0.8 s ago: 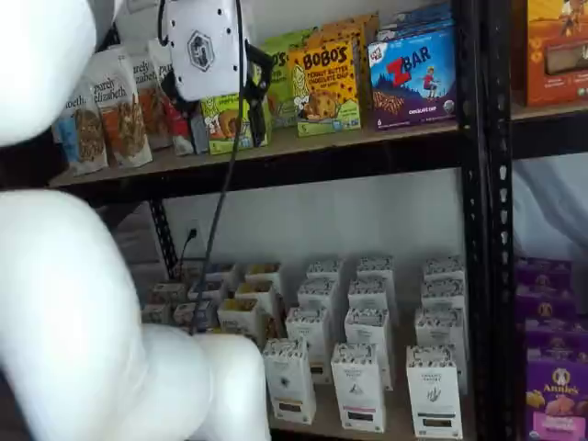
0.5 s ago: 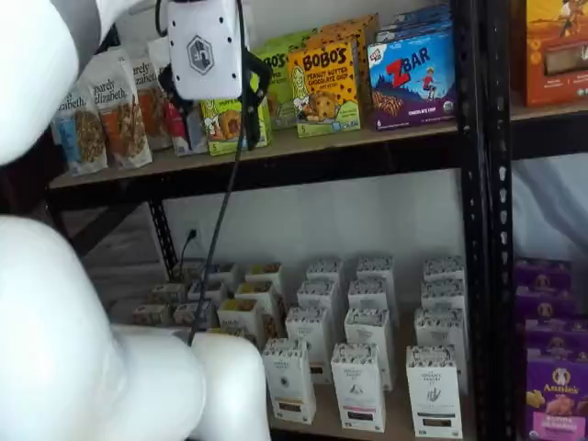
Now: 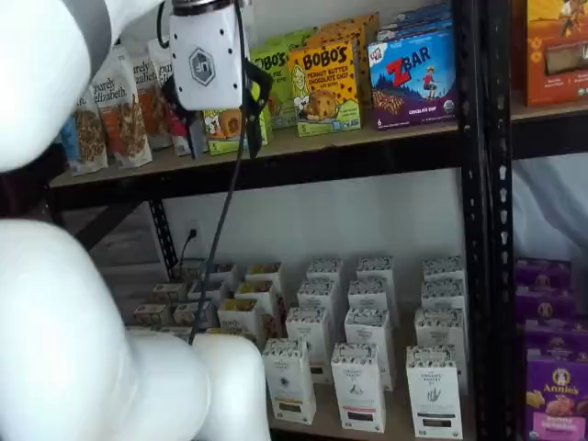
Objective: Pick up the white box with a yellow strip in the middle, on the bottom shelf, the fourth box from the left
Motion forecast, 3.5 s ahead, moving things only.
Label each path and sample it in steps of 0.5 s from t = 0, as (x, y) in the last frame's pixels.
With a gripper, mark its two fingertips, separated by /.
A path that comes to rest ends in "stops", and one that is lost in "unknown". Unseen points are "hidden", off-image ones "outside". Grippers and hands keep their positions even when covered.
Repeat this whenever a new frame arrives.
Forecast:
gripper: (199, 147)/(252, 146) (212, 178)/(262, 176) (230, 217)/(277, 215) (246, 258)/(288, 257) (250, 285)/(289, 284) (251, 296)/(288, 296) (250, 310)/(286, 310) (249, 328)/(283, 330)

